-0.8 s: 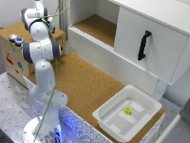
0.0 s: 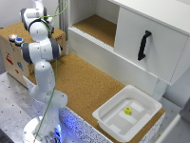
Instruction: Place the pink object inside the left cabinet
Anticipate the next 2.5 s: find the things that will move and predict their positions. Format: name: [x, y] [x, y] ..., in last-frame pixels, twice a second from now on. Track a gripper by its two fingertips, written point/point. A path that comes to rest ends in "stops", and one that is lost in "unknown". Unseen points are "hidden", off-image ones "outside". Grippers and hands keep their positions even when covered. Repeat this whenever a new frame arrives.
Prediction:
gripper: [46, 34]/[42, 34] [45, 31]/[41, 31] [44, 30]/[40, 30] [47, 29]/[43, 29] [59, 28]/[56, 27] [77, 29]/[74, 27]

